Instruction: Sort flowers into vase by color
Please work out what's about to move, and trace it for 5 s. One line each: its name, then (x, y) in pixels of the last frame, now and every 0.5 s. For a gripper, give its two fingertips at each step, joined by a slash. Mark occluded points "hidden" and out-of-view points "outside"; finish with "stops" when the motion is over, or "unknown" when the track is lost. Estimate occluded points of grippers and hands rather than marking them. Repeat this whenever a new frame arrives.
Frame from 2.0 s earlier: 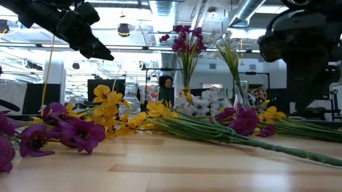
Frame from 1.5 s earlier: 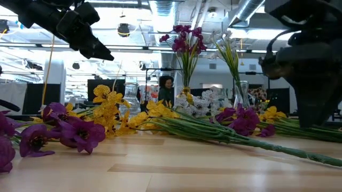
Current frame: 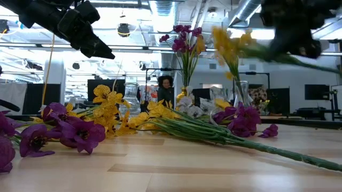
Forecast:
yellow flower bunch: (259, 52) (217, 2) (197, 5) (180, 9) (174, 12) (174, 13) (175, 14) (166, 13) (143, 10) (137, 26) (136, 38)
robot's left gripper: (114, 57)/(111, 52) (122, 40)/(120, 29) (139, 18)/(135, 5) (159, 12)/outside (180, 16)/(181, 3) (183, 15)/(185, 4) (184, 11)/(184, 9) (180, 9)/(180, 8) (150, 11)/(150, 11) (140, 27)/(141, 27) (134, 35)/(135, 35)
robot's right gripper: (264, 56)/(265, 58) (219, 8)/(219, 9) (193, 4)/(194, 5) (177, 18)/(178, 19) (172, 20)/(172, 21) (172, 21)/(172, 22) (171, 21)/(173, 23) (173, 19)/(178, 25) (184, 16)/(190, 24) stops

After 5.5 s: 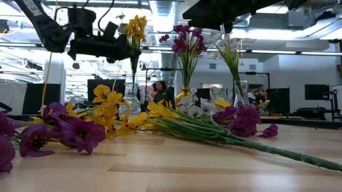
yellow flower bunch: (135, 50) (136, 56) (137, 62) (138, 68) stops
robot's left gripper: (141, 54)/(142, 54) (142, 69)/(143, 69) (141, 69)/(144, 68) (135, 62)/(141, 61) (113, 60)/(119, 58) (87, 87)/(98, 79) (80, 103)/(95, 94) (88, 116)/(104, 108) (92, 124)/(107, 116) (92, 123)/(107, 115) (93, 123)/(102, 118)

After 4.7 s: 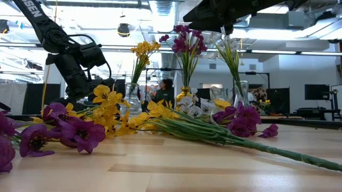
white flower bunch: hidden hidden hidden hidden (89, 79) (89, 39) (100, 7) (130, 3) (151, 5) (172, 8) (185, 10)
robot's left gripper: (92, 123)/(106, 116) (93, 122)/(99, 119) (96, 120)/(96, 120) (96, 111)/(96, 111) (87, 82)/(87, 82) (87, 46)/(87, 46) (100, 14)/(100, 14) (129, 5)/(129, 5) (150, 8)/(150, 8) (181, 11)/(181, 11) (186, 9)/(186, 9)
robot's right gripper: (185, 20)/(190, 28) (185, 20)/(190, 28) (185, 20)/(190, 28) (185, 20)/(190, 28) (184, 19)/(190, 29) (182, 14)/(187, 27) (179, 5)/(181, 19) outside/(180, 12) stops

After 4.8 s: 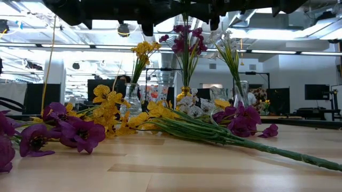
white flower bunch: (185, 10) (185, 10) (190, 9) (217, 7) (243, 9) (247, 20) (242, 33) (238, 45) (237, 50) (239, 53) (241, 57)
robot's left gripper: (186, 8)/(186, 8) (186, 10)/(186, 10) (185, 11)/(186, 8) (181, 20)/(183, 14) stops
robot's right gripper: outside/(180, 10) (179, 1)/(179, 8) (182, 2)/(182, 4) (213, 7)/(214, 8) (240, 17)/(241, 18) (241, 28)/(242, 28) (237, 35)/(238, 36) (231, 52)/(232, 52) (231, 52)/(233, 52) (233, 54)/(241, 52) (236, 53)/(247, 52)

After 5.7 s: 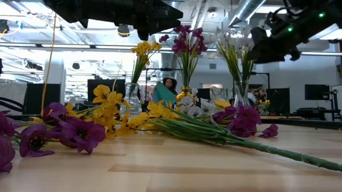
robot's left gripper: (181, 22)/(183, 15) (181, 22)/(183, 15) (175, 47)/(177, 42) (139, 70)/(135, 63) (59, 92)/(46, 88) (58, 90)/(44, 87) (53, 108)/(38, 106) (55, 119)/(39, 118) (57, 123)/(40, 121) (58, 136)/(40, 136) (55, 131)/(54, 131)
robot's right gripper: (245, 60)/(254, 63) (248, 66)/(252, 74) (249, 65)/(252, 74) (245, 73)/(249, 83) (227, 63)/(230, 76) (213, 53)/(213, 70) (203, 55)/(204, 73) stops

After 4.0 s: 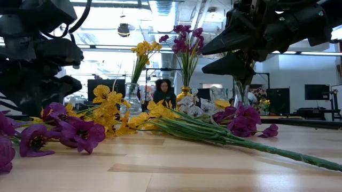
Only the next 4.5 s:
yellow flower bunch: (90, 113) (88, 110) (87, 108) (89, 95) (105, 45) (109, 35) (114, 25) (119, 27) (125, 36) (130, 45)
robot's left gripper: (57, 123)/(40, 121) (58, 136)/(40, 136) (55, 131)/(54, 131) (66, 107)/(66, 107) (104, 52)/(104, 52) (115, 18)/(115, 18) (115, 19)/(115, 19) (121, 27)/(121, 27) (134, 36)/(134, 36) (133, 43)/(133, 43)
robot's right gripper: (203, 53)/(204, 72) (202, 53)/(203, 71) (202, 53)/(203, 71) (202, 53)/(203, 71) (202, 53)/(203, 71) (202, 53)/(203, 71) (200, 55)/(203, 71) (198, 57)/(202, 72) (194, 62)/(199, 75) (194, 64)/(199, 76)

